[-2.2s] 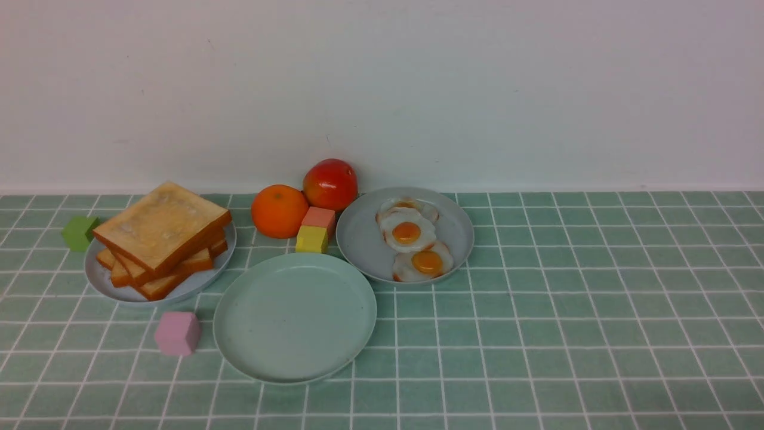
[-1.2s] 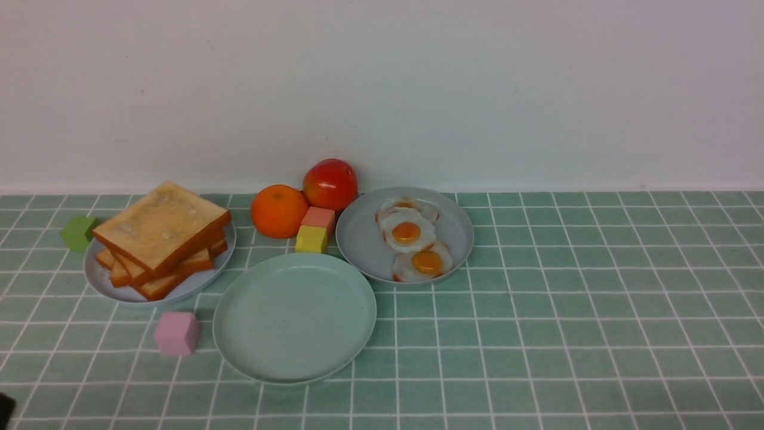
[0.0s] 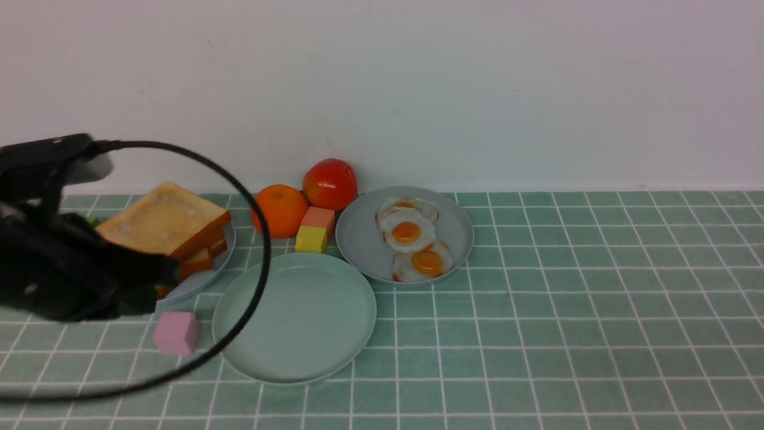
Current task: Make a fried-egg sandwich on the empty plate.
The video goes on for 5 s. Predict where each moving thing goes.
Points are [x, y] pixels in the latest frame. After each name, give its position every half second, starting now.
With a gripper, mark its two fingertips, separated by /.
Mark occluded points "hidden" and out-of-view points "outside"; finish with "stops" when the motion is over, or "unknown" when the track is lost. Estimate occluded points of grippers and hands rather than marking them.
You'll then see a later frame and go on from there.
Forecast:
toast slice: [162, 227] [162, 227] [163, 226] [169, 225] [192, 208] [242, 255] [298, 319] stops
robot's left gripper: [145, 303]/[145, 303] [154, 228]/[156, 228] [164, 233]/[195, 252] [188, 237]/[196, 243] [176, 190]/[180, 192] [308, 320]/[310, 323] [311, 323]/[325, 340] [295, 241]/[322, 255] [183, 307]/[183, 307] [116, 321]/[116, 321] [115, 318]/[115, 318]
robot's right gripper: outside outside outside outside outside outside outside [619, 287]/[653, 279] [478, 240]/[497, 238] [433, 216]/[452, 219] [418, 228]/[441, 235]

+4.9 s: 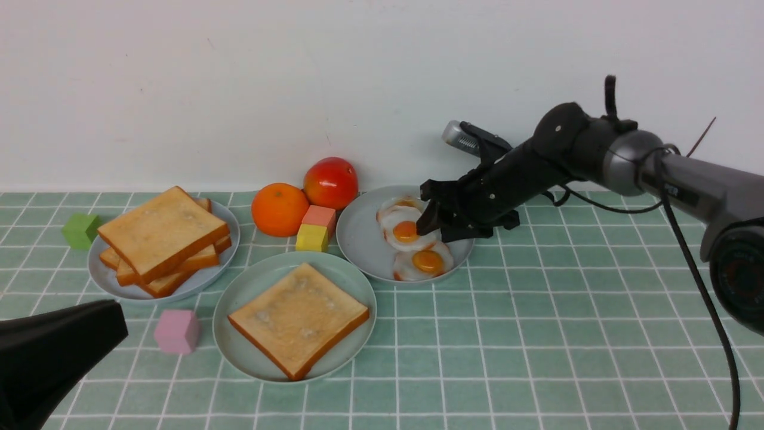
fried egg: [407, 232] [407, 232] [406, 231] [402, 221] [368, 214] [292, 301] [300, 317] [306, 322] stops
robot's left gripper: [115, 318]/[115, 318] [116, 319]/[116, 319] [116, 319]/[116, 319] [113, 329]/[114, 329] [101, 348]/[104, 349] [98, 348]/[101, 349] [96, 351]/[101, 353] [150, 402]/[156, 404] [162, 250]/[162, 250] [161, 220]/[179, 231] [175, 234]/[197, 245]
robot's right gripper: [418, 228]/[441, 234] [416, 217]/[439, 225] [415, 222]/[433, 228] [421, 212]/[426, 214] [376, 186]/[379, 187] [297, 278]/[300, 279] [312, 283]/[342, 291] [480, 173]/[488, 172] [711, 236]/[712, 235] outside [762, 271]/outside

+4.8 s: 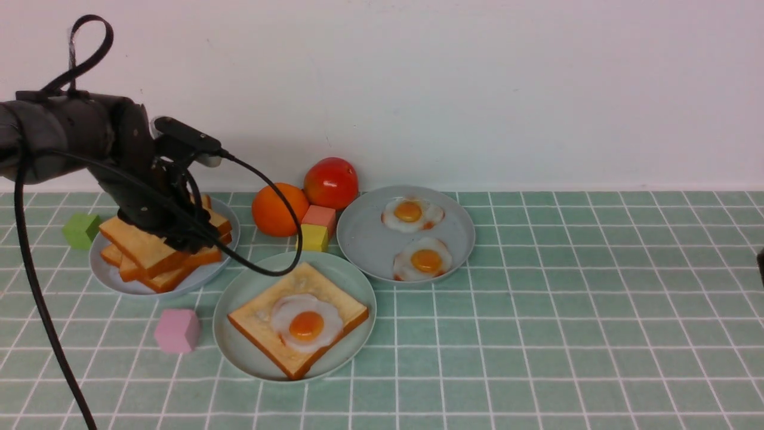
toast slice: [165, 233] [156, 233] [238, 274] [282, 301] [292, 310] stops
robot's left gripper: [170, 233]/[198, 248] [186, 239]/[187, 239] [216, 211]/[217, 212] [324, 307]/[325, 307] [319, 306]/[333, 318] [325, 237]/[344, 246] [124, 316]/[124, 316] [112, 411]/[112, 411] outside stops
robot's right gripper: outside [763, 286]/outside outside outside outside outside outside outside outside outside outside

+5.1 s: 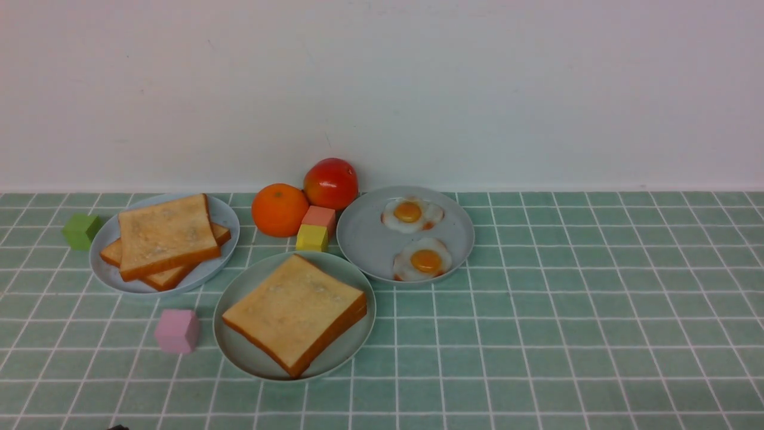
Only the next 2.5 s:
robot's left gripper: outside outside [13, 409]/[14, 409] outside stops

